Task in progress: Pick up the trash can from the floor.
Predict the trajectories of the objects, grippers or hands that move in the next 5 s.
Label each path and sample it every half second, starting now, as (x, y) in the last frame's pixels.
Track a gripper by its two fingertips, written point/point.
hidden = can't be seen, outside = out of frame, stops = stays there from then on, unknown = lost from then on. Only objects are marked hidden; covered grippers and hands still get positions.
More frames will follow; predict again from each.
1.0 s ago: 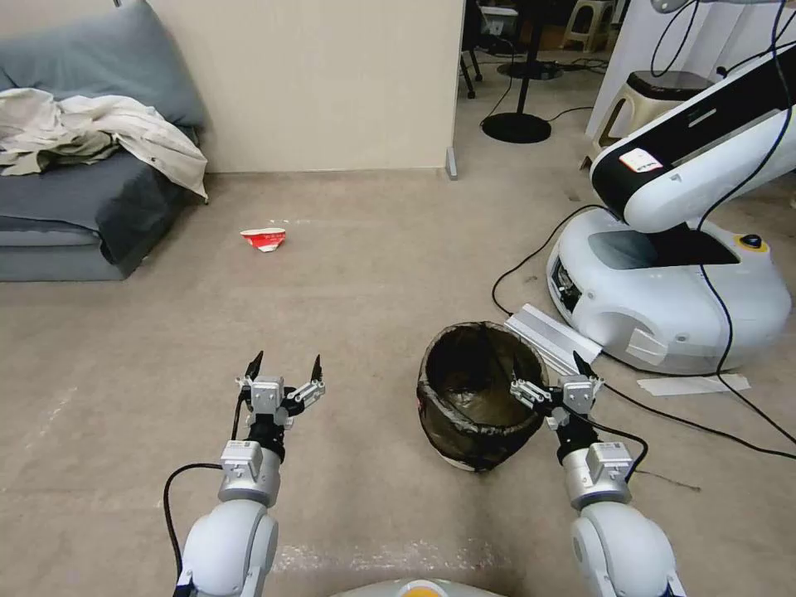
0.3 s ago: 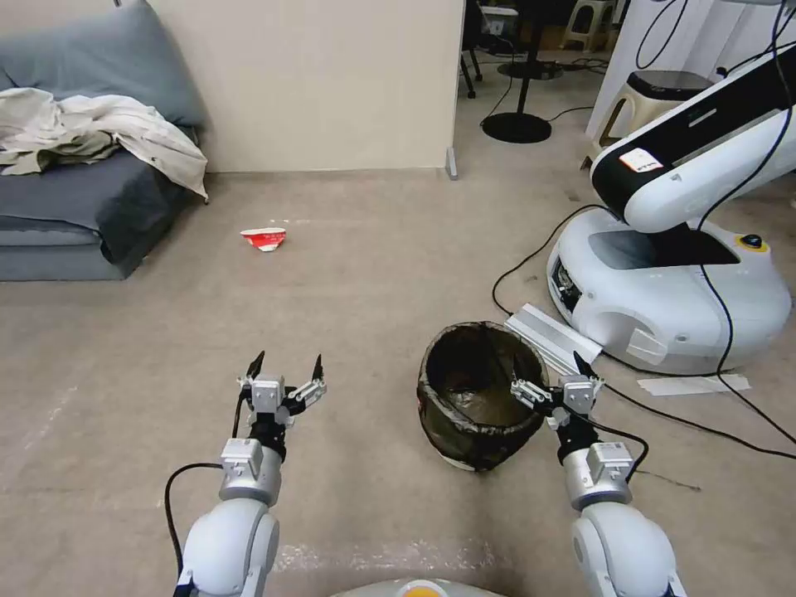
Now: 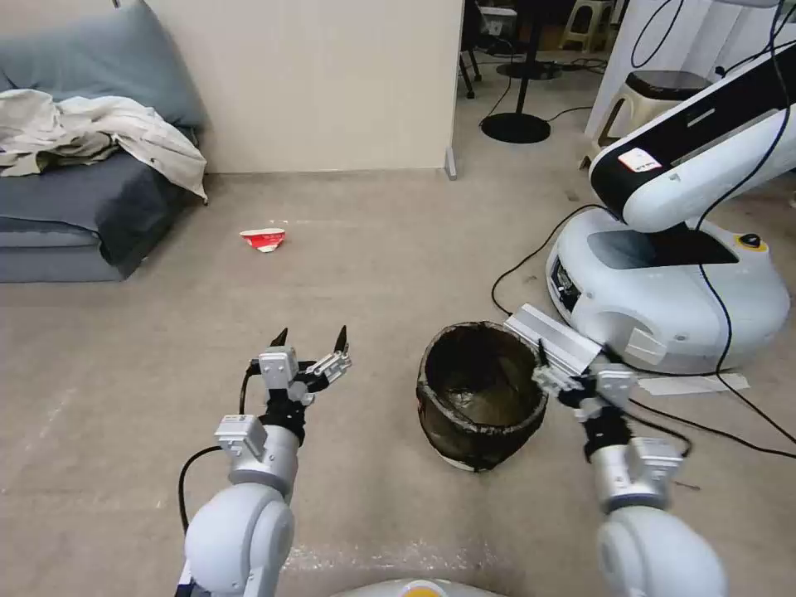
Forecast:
trash can with black liner: (481, 396) (481, 396) (474, 394) (428, 390) (387, 388) stops
robot's left gripper: (289, 330)/(347, 327) (271, 337)/(329, 334) (275, 339)/(333, 336) (277, 340)/(334, 337) (280, 338)/(337, 336) (284, 322)/(339, 323) (305, 321)/(354, 321) (323, 344)/(370, 351) (324, 352)/(370, 360) (330, 357)/(374, 364) (329, 362)/(369, 368)

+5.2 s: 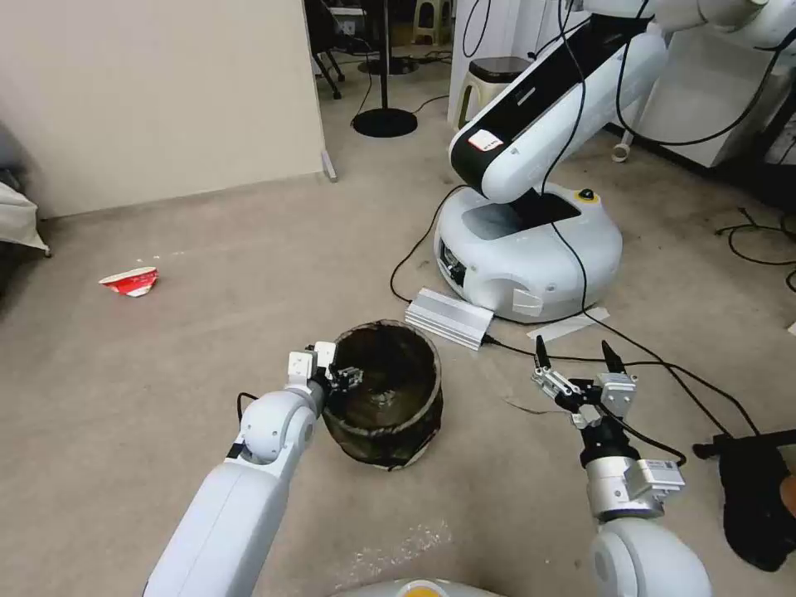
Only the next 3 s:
trash can with black liner: (382, 394) (378, 394) (381, 386) (378, 379) (381, 367) (375, 367) (369, 367)
robot's left gripper: (330, 363)/(362, 368) (329, 365)/(339, 366) (330, 363)/(334, 364) (330, 350)/(332, 350) (330, 339)/(332, 339) (322, 338)/(324, 338) (317, 337)/(318, 337)

